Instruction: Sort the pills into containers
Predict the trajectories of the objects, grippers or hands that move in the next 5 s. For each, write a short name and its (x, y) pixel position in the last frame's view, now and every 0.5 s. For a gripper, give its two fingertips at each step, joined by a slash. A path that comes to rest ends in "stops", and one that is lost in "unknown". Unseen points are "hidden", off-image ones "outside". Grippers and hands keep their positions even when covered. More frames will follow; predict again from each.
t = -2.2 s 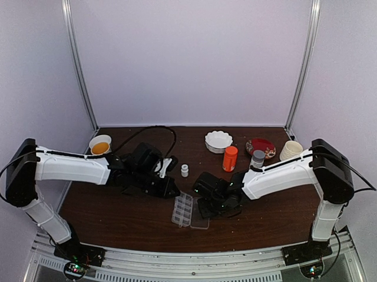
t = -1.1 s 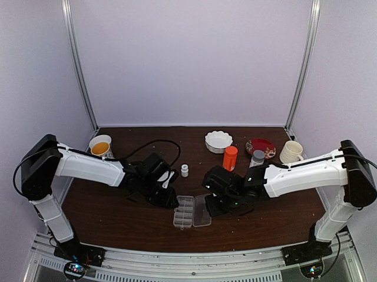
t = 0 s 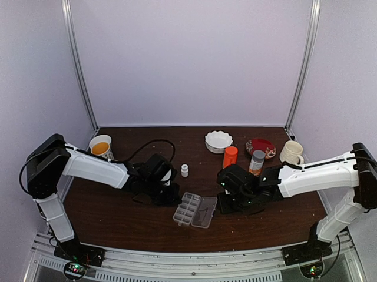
clear plastic pill organizer: (195, 210) (203, 204) stops
robot's left gripper: (180, 202)/(180, 202) (191, 195)/(192, 194) (181, 191)/(183, 190) (146, 159)/(153, 158) (144, 152)/(160, 152) (141, 152)/(156, 152) (136, 150)/(151, 152) stops
robot's right gripper: (218, 206)/(223, 205) (232, 198)/(238, 197) (231, 194)/(237, 193) (247, 151)/(256, 152) (239, 136)/(263, 137) (226, 143)/(249, 143) (221, 146)/(239, 145) (223, 149)/(240, 147) (225, 149)/(240, 147) stops

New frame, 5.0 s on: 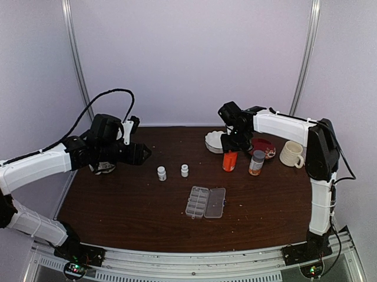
orange pill bottle: (230, 159) (229, 159) (230, 159) (230, 159) (230, 159) (231, 159) (231, 159) (226, 150) (205, 139) (175, 142) (164, 146)
orange bottle cap: (232, 150) (229, 151) (232, 150) (232, 150) (232, 150) (233, 150) (232, 149) (230, 141) (216, 130) (192, 132) (182, 135)
robot's left gripper: (137, 150)/(150, 153) (137, 150)/(150, 153) (137, 151)/(150, 154) (137, 151)/(150, 154) (137, 152)/(150, 154) (137, 152)/(151, 155) (138, 153)/(151, 155) (139, 153)/(154, 156) (142, 140)/(160, 157) (143, 129)/(160, 162) (145, 134)/(158, 169)
robot's right gripper: (226, 150)/(238, 149) (226, 148)/(239, 147) (224, 149)/(241, 147) (225, 153)/(239, 151) (226, 153)/(240, 150) (225, 153)/(240, 150) (227, 152)/(239, 150) (226, 145)/(238, 143) (213, 134)/(222, 132) (188, 133)/(193, 132) (180, 137)/(184, 136)

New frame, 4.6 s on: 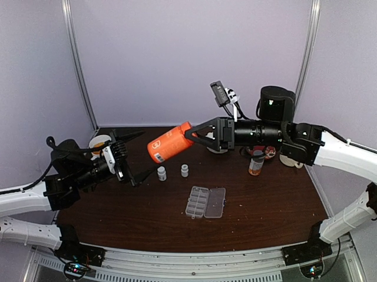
orange pill bottle: (170, 143) (163, 146) (161, 149) (163, 143) (168, 142) (175, 150) (178, 157) (178, 157) (176, 157) (168, 155) (161, 153)
orange bottle cap: (188, 133) (181, 136) (179, 138) (181, 133) (188, 132) (197, 144) (201, 154) (201, 155) (198, 154) (189, 149) (179, 145)
robot's left gripper: (145, 131)/(160, 165) (146, 136)/(157, 169) (149, 141)/(157, 168) (150, 143)/(155, 162) (159, 143)/(160, 160) (167, 155)/(161, 166) (168, 158)/(163, 169) (168, 157)/(163, 167) (168, 158)/(163, 169) (164, 161)/(159, 175) (152, 158)/(153, 174)
robot's right gripper: (186, 133)/(190, 132) (179, 137)/(183, 136) (177, 140)/(181, 138) (177, 138)/(181, 136) (187, 140)/(188, 127) (199, 161)/(197, 139) (201, 167)/(200, 142) (200, 162)/(200, 142) (201, 165)/(200, 144) (203, 175)/(204, 131) (207, 156)/(209, 123)

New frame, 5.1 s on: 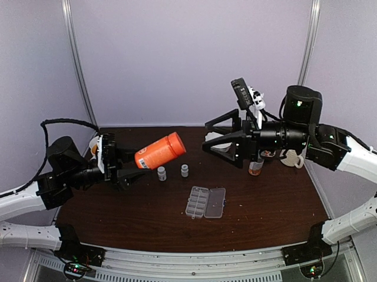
orange pill bottle: (158, 152) (153, 139) (155, 143) (159, 146) (161, 150) (166, 149) (170, 154) (174, 161) (177, 166) (179, 169) (181, 171)
orange bottle cap: (177, 144) (169, 129) (172, 132) (176, 137) (179, 142) (183, 141) (188, 147) (193, 155) (197, 161) (200, 165) (203, 169)
robot's left gripper: (147, 151)/(150, 169) (141, 139)/(146, 157) (144, 142)/(150, 159) (147, 145)/(152, 163) (150, 149)/(154, 168) (154, 146)/(157, 165) (158, 150)/(161, 167) (161, 155)/(162, 173) (167, 165)/(165, 183) stops
robot's right gripper: (203, 146)/(207, 126) (218, 127)/(227, 133) (233, 122)/(240, 135) (191, 127)/(199, 135) (175, 142)/(183, 147) (179, 141)/(185, 144) (182, 145)/(189, 146) (188, 156)/(191, 146) (200, 174)/(197, 153) (204, 179)/(202, 155) (205, 180)/(203, 157)

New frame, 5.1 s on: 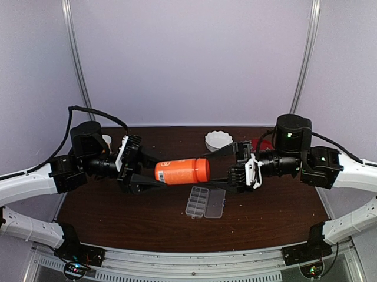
orange pill bottle: (181, 172) (180, 169) (180, 169) (176, 168) (169, 162) (168, 160) (169, 160) (169, 160) (169, 165) (172, 165) (173, 164)
orange bottle cap: (203, 170) (203, 166) (202, 166) (197, 164) (189, 156) (187, 153) (188, 153) (188, 153) (187, 158) (189, 157) (191, 156)
robot's left gripper: (169, 165)/(166, 184) (169, 163)/(166, 182) (168, 163)/(165, 182) (166, 167)/(163, 185) (157, 160)/(158, 178) (157, 156)/(159, 174) (158, 155)/(160, 174) (158, 155)/(160, 174) (162, 148)/(166, 179) (165, 152)/(168, 180) (166, 159)/(168, 178)
robot's right gripper: (205, 180)/(203, 156) (205, 175)/(202, 152) (205, 176)/(202, 152) (212, 162)/(212, 116) (205, 136)/(216, 122) (185, 152)/(198, 148) (175, 155)/(185, 153) (175, 156)/(182, 156) (173, 161)/(181, 160) (174, 162)/(183, 161) (175, 161)/(185, 160)

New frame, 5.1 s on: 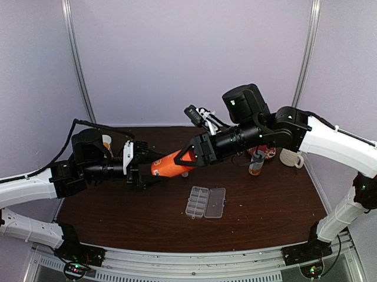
orange pill bottle: (174, 164) (172, 164) (172, 164) (171, 163) (170, 162) (168, 162) (168, 162) (170, 165) (173, 171) (174, 175) (177, 177)
orange bottle cap: (191, 156) (190, 156) (189, 156) (189, 156) (188, 155) (186, 154) (186, 156) (190, 158) (201, 162) (215, 166) (233, 176)
robot's left gripper: (166, 159)/(168, 177) (166, 154)/(168, 180) (166, 153)/(169, 181) (167, 157)/(170, 179) (167, 159)/(169, 177) (164, 159)/(166, 177) (164, 160)/(166, 178) (167, 161)/(168, 179) (170, 170)/(168, 187) (171, 174)/(170, 190) (172, 176)/(174, 190)
robot's right gripper: (175, 161)/(185, 160) (175, 160)/(184, 159) (174, 161)/(184, 160) (174, 160)/(183, 159) (174, 159)/(183, 159) (173, 159)/(188, 156) (179, 159)/(187, 156) (184, 161)/(190, 154) (199, 171)/(198, 150) (211, 177)/(212, 157) (233, 186)/(243, 177)

